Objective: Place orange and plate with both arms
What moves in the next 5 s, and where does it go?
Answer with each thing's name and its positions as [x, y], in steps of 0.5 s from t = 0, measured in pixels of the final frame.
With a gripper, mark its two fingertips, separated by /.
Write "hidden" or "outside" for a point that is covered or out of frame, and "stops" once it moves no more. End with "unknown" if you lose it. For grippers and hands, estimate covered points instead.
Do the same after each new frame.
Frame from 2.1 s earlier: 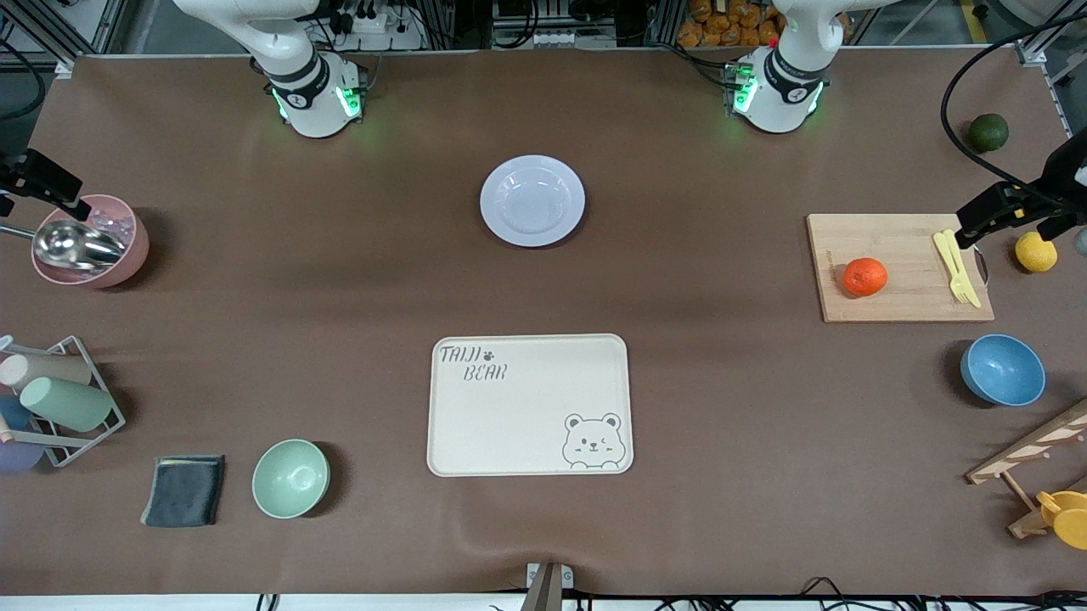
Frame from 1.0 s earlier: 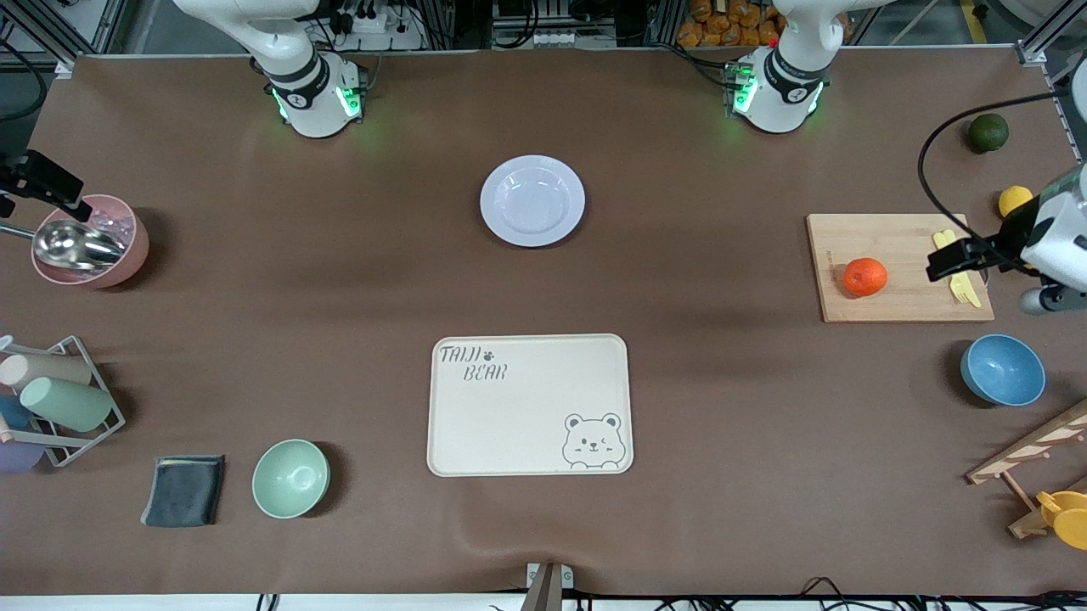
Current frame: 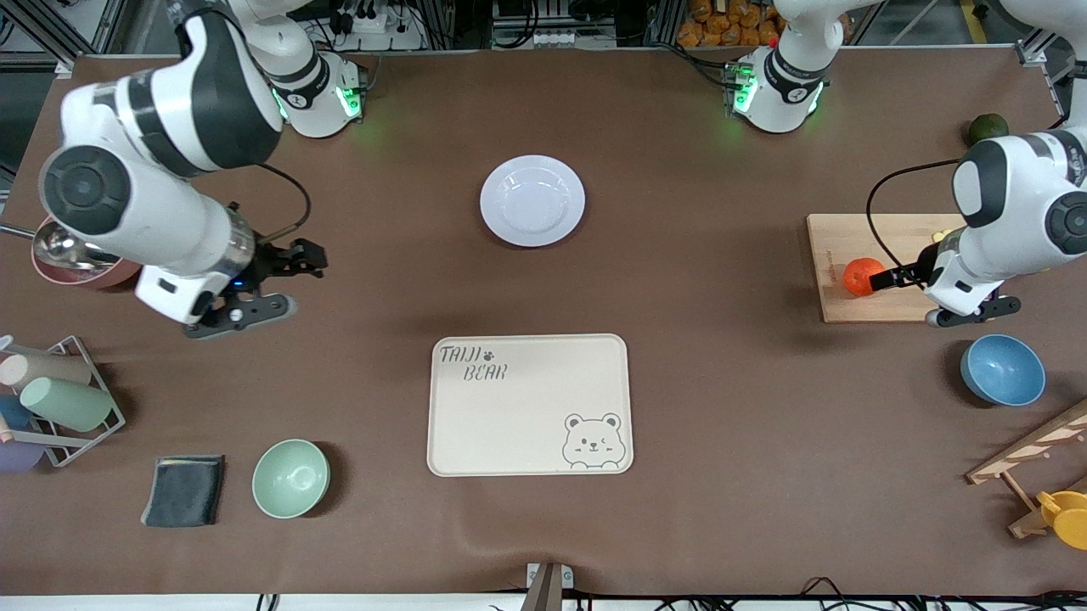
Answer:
orange: [864, 277] [864, 277] [864, 277] [865, 277] [868, 277] [855, 293] [814, 299] [757, 286] [704, 275] [677, 272] [652, 274]
robot's left gripper: [876, 286]/[922, 275] [865, 290]/[908, 279] [861, 288]/[903, 277] [859, 286]/[898, 276] [860, 286]/[889, 279] [848, 303]/[878, 298] [813, 307]/[845, 305] [743, 296]/[774, 290] [695, 287]/[726, 279] [668, 284]/[698, 274] [646, 289]/[674, 277]
robot's right gripper: [257, 288]/[315, 272] [325, 252]/[373, 235] [349, 234]/[391, 221] [368, 219]/[404, 207] [408, 208]/[437, 199] [448, 198]/[476, 191] [460, 196]/[486, 188] [464, 197]/[488, 188] [439, 213]/[461, 203] [396, 235]/[421, 218] [388, 238]/[414, 221]

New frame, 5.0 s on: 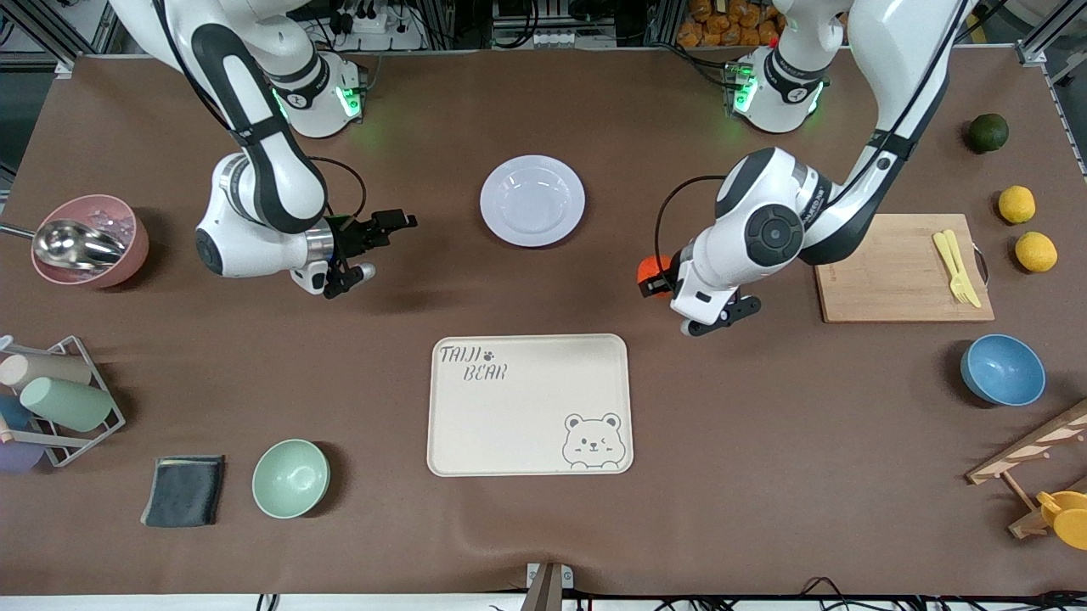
orange: [657, 275] [597, 263] [566, 246] [546, 223] [533, 209] [521, 200] stops
robot's left gripper: [649, 289]/[677, 277] [590, 280]/[618, 266] [559, 261]/[586, 247] [537, 236]/[563, 221] [525, 221]/[549, 206] [514, 209]/[537, 194] [511, 223]/[543, 199] [554, 247]/[588, 215] [655, 278]/[695, 244] [733, 301]/[777, 268] [793, 300]/[852, 281]
robot's right gripper: [388, 238]/[414, 221] [386, 239]/[412, 222] [386, 239]/[412, 222] [383, 240]/[409, 223] [356, 253]/[385, 234] [357, 249]/[387, 232] [362, 229]/[390, 212] [395, 220]/[421, 206] [442, 210]/[468, 200] [458, 211]/[483, 202] [468, 210]/[494, 203]

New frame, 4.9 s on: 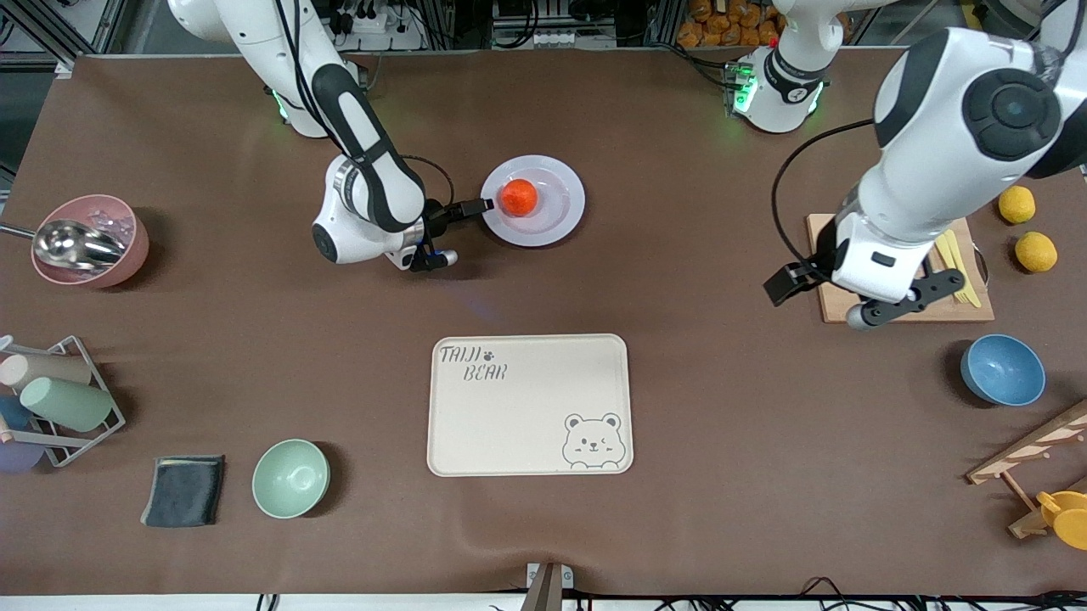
orange: [518, 197] [521, 194] [529, 187] [527, 187] [537, 187] [528, 201] [515, 230] [513, 266] [516, 306] [523, 341] [541, 360]
white plate: [532, 200] [532, 200] [532, 200] [532, 200] [538, 200] [526, 214] [512, 245] [509, 281] [511, 322] [517, 357] [534, 376]
robot's left gripper: [776, 300]/[830, 277] [816, 299]/[881, 283] [871, 286]/[944, 277] [894, 278]/[965, 270] [902, 279]/[973, 270] [915, 280]/[985, 269] [912, 278]/[978, 268] [908, 275]/[974, 265] stops
robot's right gripper: [465, 211]/[491, 204] [483, 200]/[509, 194] [484, 201]/[509, 196] [490, 200]/[510, 196] [511, 189]/[513, 188] [494, 203]/[496, 202] [485, 231]/[487, 231] [477, 261]/[479, 261] [483, 299]/[485, 299] [484, 334]/[486, 335] [505, 353]/[508, 354]

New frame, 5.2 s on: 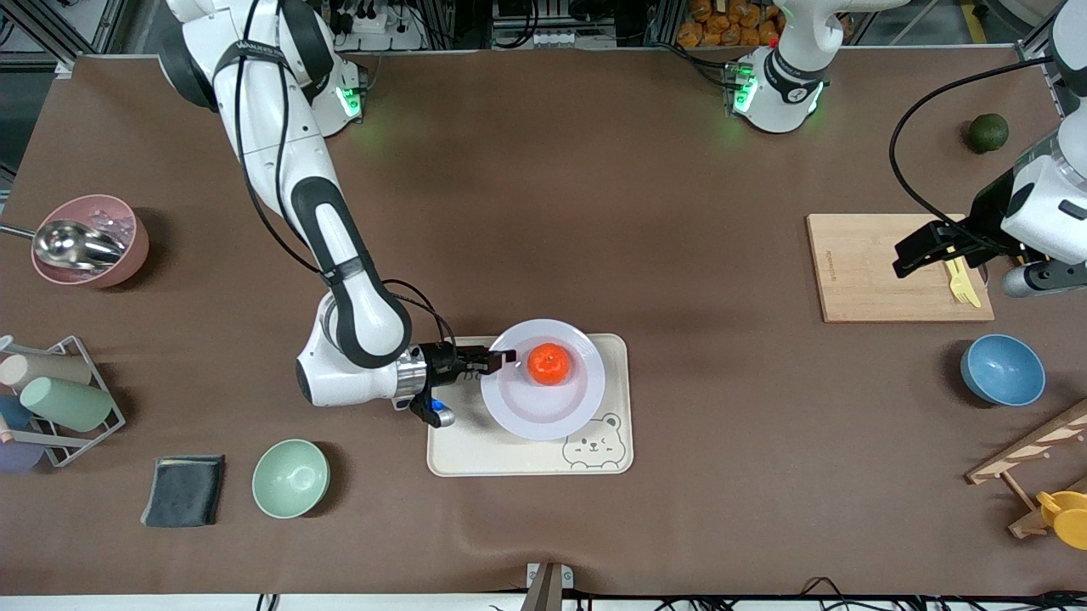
robot's right gripper: [512, 354]/[514, 355] [514, 364]/[517, 365] [510, 369]/[513, 370] [504, 368]/[519, 372] [483, 367]/[507, 375] [464, 359]/[488, 366] [408, 336]/[439, 340] [307, 313]/[349, 311] [199, 282]/[254, 278] [66, 225]/[139, 225] [59, 196]/[127, 201]

